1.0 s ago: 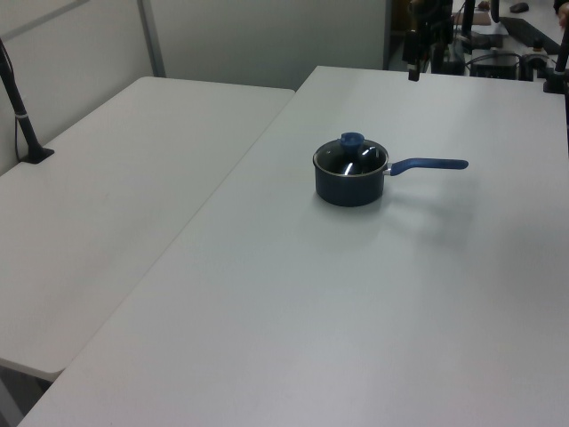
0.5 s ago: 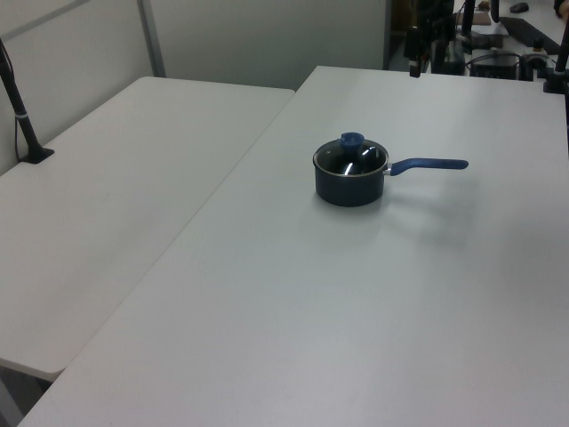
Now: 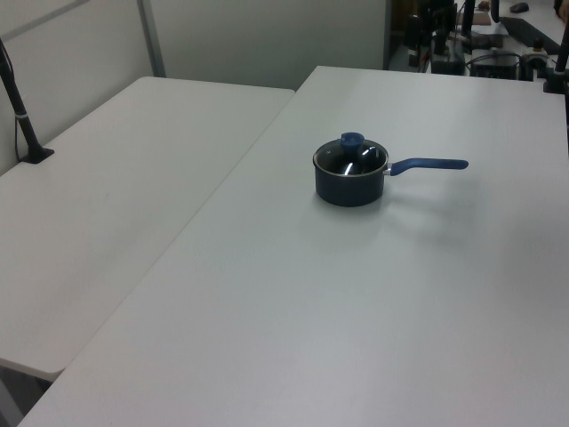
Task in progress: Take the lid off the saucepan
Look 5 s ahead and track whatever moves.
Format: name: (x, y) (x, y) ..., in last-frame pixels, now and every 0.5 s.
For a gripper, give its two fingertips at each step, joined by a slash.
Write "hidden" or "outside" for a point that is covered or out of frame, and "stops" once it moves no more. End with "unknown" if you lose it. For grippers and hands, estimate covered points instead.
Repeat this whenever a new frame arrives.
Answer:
glass lid with blue knob: (350, 156) (350, 156) (350, 156) (350, 156) (350, 156) (350, 156) (350, 156) (350, 156) (348, 156) (347, 146) (353, 129)
gripper: (438, 55)/(415, 67) (436, 57)/(413, 69) (442, 61)/(420, 73) (443, 62)/(421, 74) (412, 83)/(390, 97) (375, 111)/(353, 124) (359, 137)/(336, 151) (357, 140)/(338, 153) (355, 141)/(341, 152) (355, 129)/(341, 140) (362, 110)/(348, 121)

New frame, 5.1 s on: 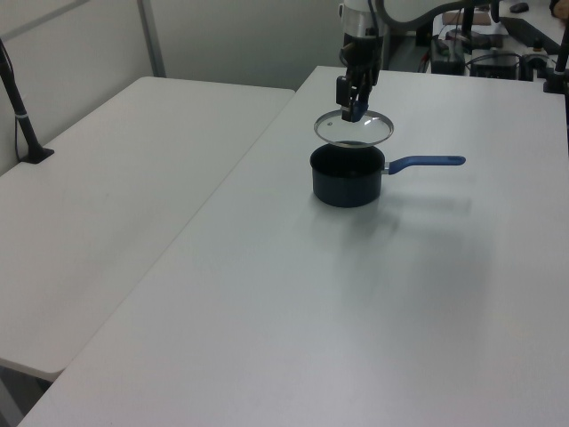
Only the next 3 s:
glass lid with blue knob: (354, 127) (369, 183) (393, 236) (399, 255) (400, 260) stops
gripper: (362, 109)/(348, 121) (372, 161)/(361, 176) (394, 217)/(386, 237) (400, 234)/(393, 254) (404, 239)/(397, 259) (406, 239)/(397, 263) (394, 205)/(380, 230)

